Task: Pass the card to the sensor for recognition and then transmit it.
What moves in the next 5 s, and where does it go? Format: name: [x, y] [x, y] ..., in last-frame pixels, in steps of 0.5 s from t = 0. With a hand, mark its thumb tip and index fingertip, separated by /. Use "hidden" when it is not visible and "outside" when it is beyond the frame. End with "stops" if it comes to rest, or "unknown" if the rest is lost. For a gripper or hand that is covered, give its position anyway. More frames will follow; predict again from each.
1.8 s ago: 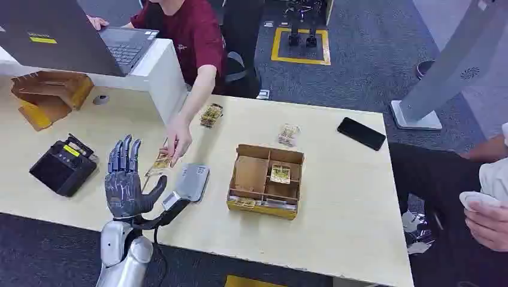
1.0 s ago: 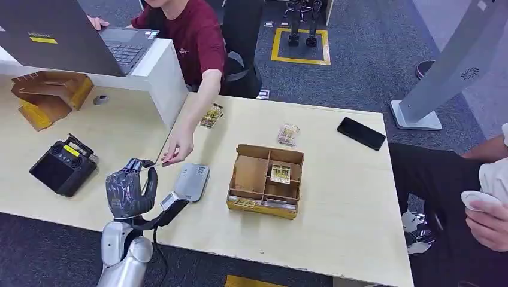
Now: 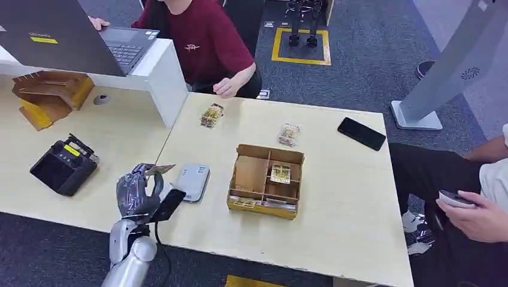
yellow printed card: [160, 169] [178, 174] [194, 178] [195, 175] [191, 169] [172, 155] [152, 141] [126, 119] [114, 98] [119, 100] [127, 90]
white handheld controller: [457, 200] [450, 198] [442, 197] [435, 198] [434, 197] [462, 188] [489, 178] [473, 170] [449, 165] [449, 163] [473, 164]
robot hand: [157, 173]/[155, 166] [174, 175]/[171, 167] [189, 176]/[185, 168] [192, 176]/[187, 167] [192, 174]/[185, 164] [173, 160]/[166, 153] [154, 145]/[147, 141] [127, 123]/[120, 118] [113, 105]/[107, 99] [116, 105]/[109, 98] [126, 111]/[105, 97]
right hand of person in red: [214, 89]/[217, 94] [205, 40]/[206, 42] [200, 2]/[198, 0] outside outside outside [232, 2]/[236, 0] [222, 6]/[224, 0] [173, 56]/[176, 64] [137, 88]/[138, 100] [141, 81]/[137, 92]
hand of person in white: [459, 193]/[437, 201] [451, 190]/[430, 200] [442, 189]/[422, 198] [435, 190]/[417, 199] [435, 189]/[419, 198] [462, 182]/[448, 189] [489, 175]/[477, 180] [475, 163]/[460, 171] [453, 156]/[435, 166] [454, 154]/[433, 162] [478, 157]/[454, 162]

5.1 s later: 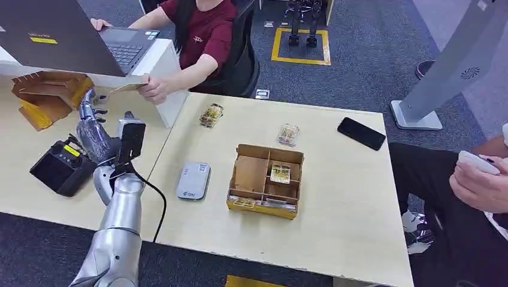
yellow printed card: [129, 87] [174, 76] [198, 103] [207, 115] stops
white handheld controller: [479, 165] hidden hidden [496, 188] [491, 181] [476, 172] [463, 174] [463, 170] [455, 173] [447, 175] [447, 176]
robot hand: [129, 113]/[104, 97] [154, 133]/[118, 112] [207, 219]/[200, 184] [225, 249]/[231, 211] [228, 240]/[234, 203] [237, 224]/[235, 184] [240, 219]/[237, 179] [243, 224]/[241, 185] [240, 221]/[237, 182] [237, 218]/[232, 178] [233, 211]/[231, 190]
right hand of person in red: [143, 78]/[139, 90] [181, 68]/[179, 76] [205, 97]/[207, 105] [205, 48]/[208, 47] [197, 8]/[200, 0] [196, 9]/[199, 1] [199, 7]/[202, 0] [202, 6]/[204, 0] [204, 5]/[211, 0] [206, 4]/[217, 0] [213, 17]/[237, 9]
hand of person in white: [484, 158]/[459, 162] outside outside [502, 182]/[480, 183] [497, 176]/[475, 176] [480, 166]/[460, 166] [466, 170]/[446, 170] [467, 166]/[447, 165] [462, 170]/[440, 169] [456, 174]/[433, 173] [458, 175]/[434, 174]

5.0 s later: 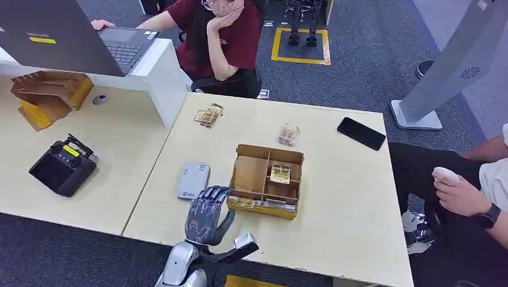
white handheld controller: [447, 176] [446, 177] [445, 177] [450, 175] [454, 168] [454, 162] [452, 161] [450, 159] [447, 162] [445, 165] [506, 132]
robot hand: [233, 211]/[231, 190] [229, 205]/[232, 199] [229, 206]/[231, 200] [234, 220]/[229, 181] [235, 221]/[229, 181] [237, 221]/[231, 180] [241, 222]/[237, 182] [242, 224]/[238, 184] [241, 219]/[239, 188] [237, 208]/[240, 202] [239, 205]/[241, 199]
right hand of person in red: [213, 17]/[237, 9] [213, 18]/[237, 9] [214, 17]/[238, 7] [215, 17]/[240, 5] [215, 17]/[240, 5] [215, 17]/[240, 5] [212, 19]/[237, 8] [201, 24]/[226, 13] [187, 24]/[212, 15] [182, 24]/[207, 16] [180, 23]/[206, 15]
hand of person in white: [458, 175]/[434, 174] [456, 176]/[432, 174] [456, 176]/[431, 174] [461, 173]/[436, 171] [464, 168]/[439, 164] [463, 162]/[440, 158] [462, 161]/[438, 157] [459, 160]/[436, 156] [457, 161]/[434, 159] [455, 164]/[433, 163] [507, 130]/[502, 140]

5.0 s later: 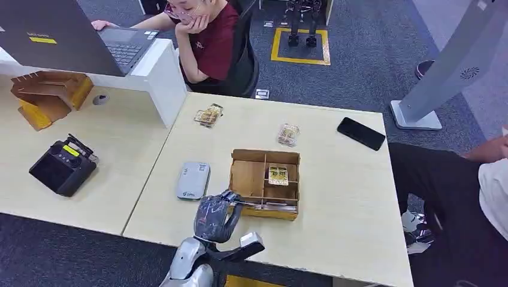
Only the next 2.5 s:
yellow printed card: [248, 204] [237, 133] [206, 90] [194, 90] [198, 98] [206, 114]
white handheld controller: [506, 132] [473, 107] [439, 117] [438, 119] [452, 139] [460, 214]
robot hand: [239, 205]/[241, 199] [237, 137]/[242, 132] [201, 92]/[197, 84] [189, 94]/[191, 84] [196, 104]/[185, 79] [204, 118]/[176, 76]
right hand of person in red: [180, 23]/[206, 15] [183, 16]/[191, 10] [184, 46]/[196, 40] [199, 87]/[201, 98] [204, 96]/[200, 102] [210, 109]/[208, 118]
hand of person in white: [507, 130]/[502, 140] [483, 109]/[460, 108] [450, 119]/[426, 116] [450, 121]/[425, 119] [459, 138]/[440, 138] [453, 201]/[456, 217]

